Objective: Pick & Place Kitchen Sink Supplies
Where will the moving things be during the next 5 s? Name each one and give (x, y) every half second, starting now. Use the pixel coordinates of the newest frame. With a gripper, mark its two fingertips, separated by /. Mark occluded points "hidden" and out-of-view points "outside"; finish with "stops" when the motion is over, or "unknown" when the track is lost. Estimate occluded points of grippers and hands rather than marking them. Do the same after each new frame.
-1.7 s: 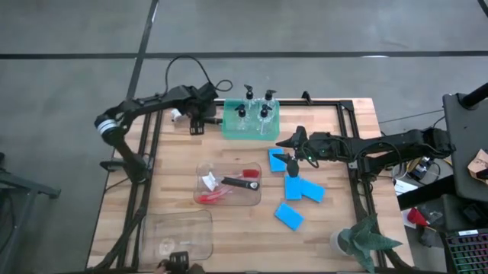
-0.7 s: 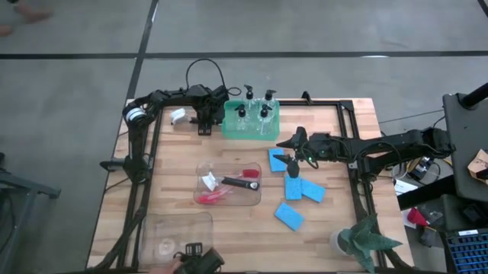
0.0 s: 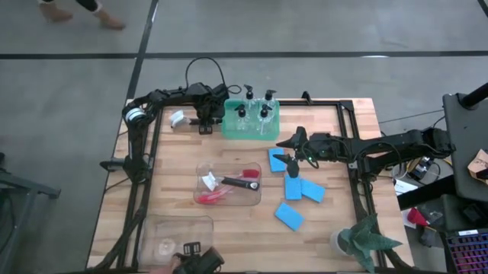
black-handled dish brush with white head: (196, 120) (196, 120) (196, 120) (195, 121) (193, 122) (191, 124) (189, 125) (220, 154) (233, 175) (232, 180) (230, 183)
robot's left gripper: (205, 117)/(205, 123) (204, 115)/(204, 126) (207, 117)/(207, 127) (207, 118)/(207, 125) (206, 118)/(206, 122) (198, 116)/(198, 120) (197, 120)/(198, 124) (231, 147)/(230, 152) (245, 173)/(244, 178) (241, 175)/(241, 180) (238, 170)/(237, 182)

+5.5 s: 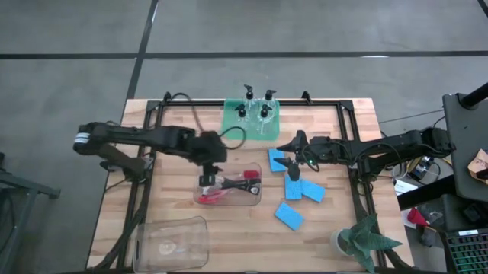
robot's left gripper: (223, 160)/(223, 168) (209, 158)/(209, 158) (196, 160)/(196, 160) (190, 158)/(190, 158) (191, 160)/(191, 160) stops
robot's right gripper: (274, 159)/(276, 150) (274, 160)/(276, 151) (273, 159)/(276, 151) (272, 158)/(275, 149) (272, 161)/(275, 153) (280, 168)/(285, 162) (290, 174)/(296, 170) (296, 179)/(304, 176) (296, 181)/(303, 178) (291, 184)/(297, 181) (288, 178)/(288, 178)

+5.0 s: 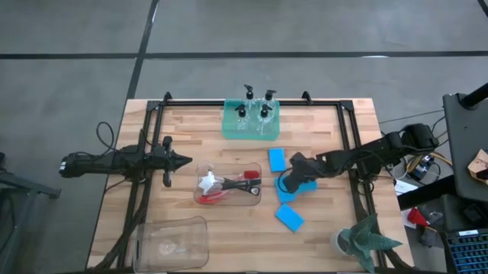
blue sponge: (285, 190) (283, 188) (282, 185) (281, 183) (281, 183) (278, 180) (275, 164) (260, 159) (242, 158) (224, 158) (221, 155)
robot's left gripper: (192, 161)/(192, 161) (192, 161)/(192, 161) (192, 161)/(192, 161) (192, 161)/(192, 161) (192, 161)/(192, 161) (192, 161)/(192, 161) (192, 161)/(192, 161) (192, 157)/(192, 157) (194, 152)/(193, 158) (201, 150)/(201, 162) (208, 147)/(208, 160)
robot's right gripper: (288, 178)/(288, 178) (285, 177)/(285, 177) (284, 173)/(284, 173) (283, 172)/(283, 172) (283, 172)/(283, 172) (282, 171)/(282, 171) (281, 155)/(281, 155) (272, 145)/(272, 145) (254, 149)/(254, 149) (231, 150)/(231, 150) (227, 144)/(227, 144)

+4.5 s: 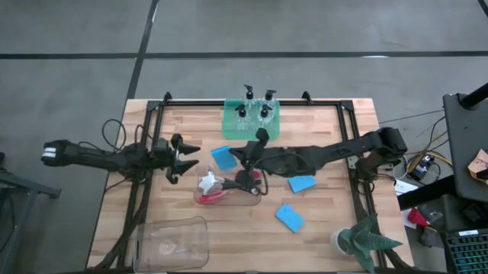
blue sponge: (224, 158) (221, 155) (220, 154) (217, 164) (197, 197) (180, 224) (180, 235) (190, 245) stops
robot's left gripper: (201, 150)/(201, 162) (208, 147)/(208, 160) (218, 148)/(219, 159) (220, 158)/(220, 159) (191, 199)/(190, 200) (178, 224)/(178, 225) (180, 234)/(180, 234) (183, 237)/(182, 242) (192, 233)/(187, 239) (195, 225)/(186, 235) (201, 220)/(193, 232)
robot's right gripper: (231, 150)/(231, 150) (227, 144)/(227, 144) (227, 146)/(227, 146) (225, 151)/(225, 151) (236, 178)/(237, 175) (246, 170)/(247, 166) (265, 160)/(266, 157) (279, 155)/(281, 152) (276, 180)/(277, 177) (284, 198)/(287, 194) (288, 213)/(291, 206)

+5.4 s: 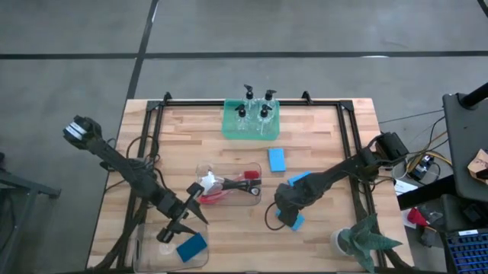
blue sponge: (290, 217) (286, 219) (270, 212) (244, 192) (232, 183) (231, 179) (226, 179) (222, 181) (220, 195) (196, 218) (174, 239)
robot's left gripper: (206, 224)/(198, 235) (210, 221)/(204, 232) (218, 204)/(215, 216) (220, 190)/(219, 202) (222, 180)/(223, 192) (223, 179)/(224, 190) (224, 175)/(225, 186) (225, 177)/(225, 183) (223, 187)/(223, 189) (195, 233)/(195, 233) (174, 241)/(174, 243)
robot's right gripper: (288, 213)/(290, 208) (286, 211)/(286, 211) (271, 213)/(271, 213) (245, 179)/(245, 179) (237, 174)/(237, 174) (235, 170)/(235, 170) (231, 174)/(231, 174) (229, 175)/(229, 175) (233, 188)/(234, 186) (244, 192)/(246, 184) (244, 191)/(247, 184)

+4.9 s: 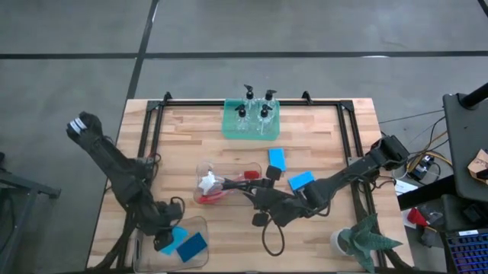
blue sponge: (302, 181) (302, 181) (302, 181) (301, 181) (300, 180) (299, 180) (292, 189) (275, 213) (259, 237) stops
robot's left gripper: (172, 241)/(172, 242) (177, 238)/(178, 246) (188, 240)/(184, 250) (211, 215)/(209, 230) (229, 200)/(229, 215) (229, 200)/(229, 215) (229, 201)/(229, 215) (230, 202)/(229, 216) stops
robot's right gripper: (244, 192)/(247, 184) (251, 193)/(253, 185) (270, 185)/(272, 179) (290, 197)/(290, 192) (302, 193)/(303, 189) (301, 186)/(301, 184) (294, 196)/(294, 196) (281, 217)/(281, 217) (271, 220)/(271, 220) (266, 236)/(265, 232) (270, 246)/(266, 235)

